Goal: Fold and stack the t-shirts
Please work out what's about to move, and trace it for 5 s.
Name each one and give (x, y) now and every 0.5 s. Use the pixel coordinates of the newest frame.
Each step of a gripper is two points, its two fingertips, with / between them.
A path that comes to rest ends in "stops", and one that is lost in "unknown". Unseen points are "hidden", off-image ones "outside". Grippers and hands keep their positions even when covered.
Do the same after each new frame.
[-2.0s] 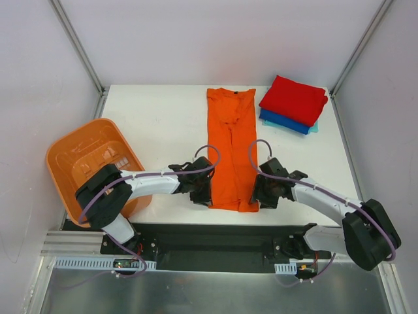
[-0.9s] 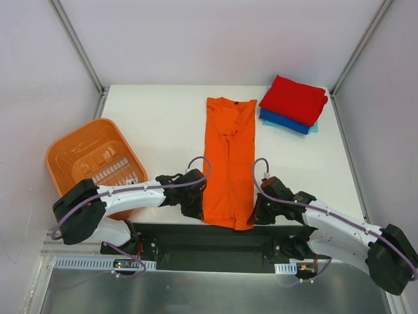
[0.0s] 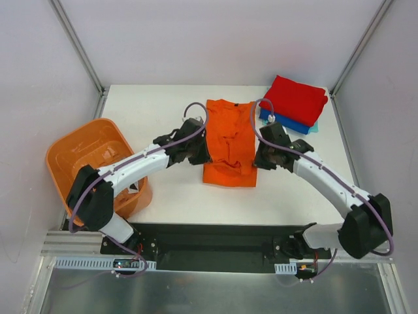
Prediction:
orange t-shirt: (230, 144) (230, 142) (230, 142) (230, 142) (230, 142) (230, 142) (230, 142) (230, 142) (230, 141) (226, 169) (225, 170)
robot's left gripper: (211, 161)/(211, 160) (210, 147)/(211, 147) (204, 141)/(222, 137) (187, 165)/(207, 160) (181, 180)/(201, 175) (180, 182)/(200, 177) (185, 183)/(205, 177) (202, 179)/(209, 177) (208, 178)/(209, 178) (202, 207)/(203, 207) (203, 207)/(204, 207)
robot's right gripper: (254, 165)/(254, 165) (252, 150)/(252, 151) (245, 136)/(263, 143) (234, 158)/(254, 160) (220, 157)/(239, 158) (225, 122)/(244, 123) (240, 162)/(259, 165) (249, 178)/(262, 182) (251, 180)/(251, 180) (252, 208)/(252, 208) (259, 203)/(259, 203)

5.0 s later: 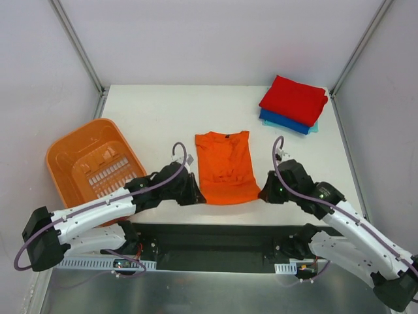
orange t-shirt: (225, 169) (227, 156) (226, 151) stops
robot's left gripper: (204, 199)/(205, 199) (200, 149)/(200, 149) (199, 135)/(199, 135) (198, 136)/(199, 136) (190, 137)/(208, 128) (212, 152)/(230, 147) (209, 173)/(227, 167) (213, 156)/(230, 151) (203, 143)/(218, 135) (202, 145)/(218, 137) (187, 142)/(205, 138)
robot's right gripper: (260, 195)/(260, 195) (259, 146)/(259, 146) (253, 130)/(253, 130) (248, 131)/(248, 131) (240, 124)/(258, 130) (228, 123)/(243, 130) (221, 112)/(234, 121) (230, 106)/(244, 114) (224, 118)/(237, 127) (225, 122)/(237, 132) (240, 121)/(259, 123)

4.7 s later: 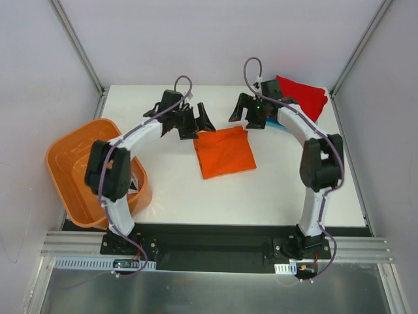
orange t-shirt: (225, 152) (225, 152) (224, 152) (232, 139) (239, 126) (247, 113) (260, 99) (266, 86) (280, 80) (286, 92) (289, 96)
robot's left gripper: (199, 136)/(216, 129) (184, 172)/(202, 169) (182, 176)/(201, 173) (181, 177)/(200, 173) (179, 175)/(199, 171) (178, 174)/(198, 171) (176, 171)/(196, 168) (174, 169)/(194, 165) stops
robot's right gripper: (230, 121)/(246, 127) (241, 143)/(260, 144) (239, 154)/(256, 153) (238, 152)/(238, 152) (246, 123)/(246, 122) (261, 102)/(261, 102) (268, 87)/(269, 87) (275, 74)/(275, 74) (294, 72)/(295, 72) (303, 92)/(303, 92) (307, 96)/(313, 106)

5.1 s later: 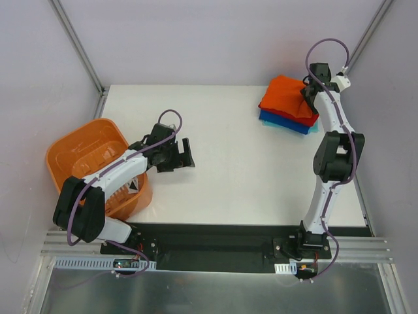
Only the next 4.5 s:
robot's left gripper: (174, 169)/(194, 165) (176, 167)/(196, 163) (177, 167)/(197, 162) (178, 167)/(198, 162) (179, 167)/(199, 162) (179, 162)/(199, 158) (177, 164)/(197, 160) (178, 162)/(198, 159) (182, 175)/(203, 172) (179, 181)/(199, 177)
robot's right gripper: (309, 97)/(317, 109) (311, 84)/(324, 95) (291, 76)/(301, 88) (302, 83)/(304, 99) (295, 79)/(303, 92) (281, 97)/(301, 102) (280, 106)/(300, 108) (287, 103)/(310, 106) (287, 169)/(308, 178) (295, 171)/(315, 182)

